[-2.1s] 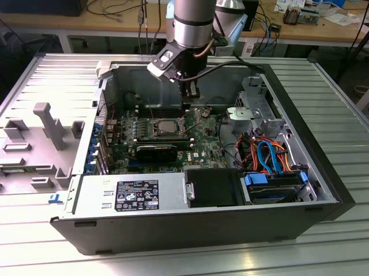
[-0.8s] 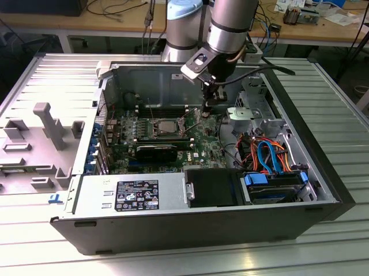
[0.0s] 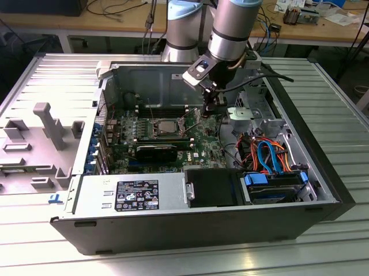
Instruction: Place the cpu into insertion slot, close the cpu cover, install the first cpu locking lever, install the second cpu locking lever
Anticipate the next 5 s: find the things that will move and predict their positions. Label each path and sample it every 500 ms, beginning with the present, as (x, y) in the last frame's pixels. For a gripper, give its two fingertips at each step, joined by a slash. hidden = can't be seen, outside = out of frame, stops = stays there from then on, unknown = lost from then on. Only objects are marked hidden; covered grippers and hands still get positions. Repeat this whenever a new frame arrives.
metal cpu cover: (190, 120) (187, 118) (184, 118) (176, 122) (169, 126) stops
cpu locking lever: (179, 125) (179, 125) (179, 125) (178, 124) (177, 124) (174, 125) (170, 126) (168, 128) (168, 130) stops
gripper: (206, 114)/(206, 114) (199, 114)/(199, 114) (193, 114)/(193, 114) (187, 114)/(187, 114) (180, 115)/(180, 115) (174, 117)/(174, 117) (163, 121)/(163, 121) (160, 125)/(160, 125) stops

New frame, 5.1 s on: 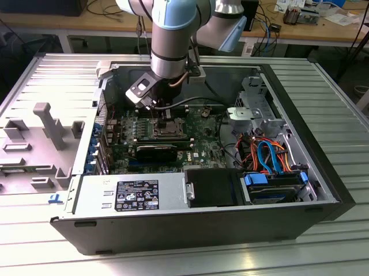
gripper: (162, 126)/(162, 126) (162, 125)/(162, 125) (166, 123)/(166, 123) (166, 117)/(166, 116) stops

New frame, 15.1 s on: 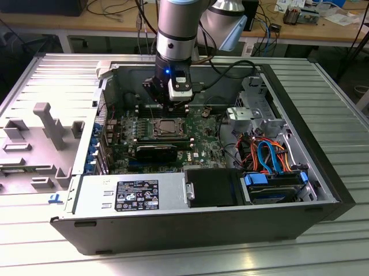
gripper: (166, 115)/(165, 115) (166, 115)/(165, 115) (166, 115)/(165, 115) (166, 116)/(165, 116) (166, 116)/(165, 116) (171, 117)/(170, 117) (174, 117)/(173, 117) (170, 117)/(170, 117) (161, 117)/(161, 117) (150, 115)/(150, 115) (145, 112)/(144, 112)

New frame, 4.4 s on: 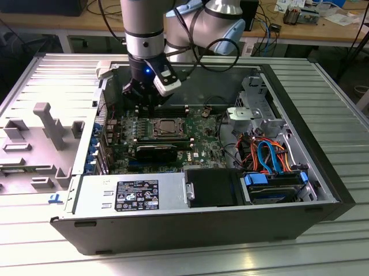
cpu locking lever: (151, 112) (151, 112) (152, 112) (155, 112) (158, 113) (161, 114) (163, 114) (163, 114) (163, 114) (164, 116) (165, 117)
gripper: (153, 116)/(153, 116) (145, 113)/(145, 113) (144, 108)/(144, 108) (145, 106)/(145, 106) (151, 105)/(151, 106) (153, 106)/(153, 106) (153, 109)/(153, 109) (154, 112)/(154, 112) (156, 113)/(155, 113) (159, 115)/(159, 115) (164, 116)/(163, 116)

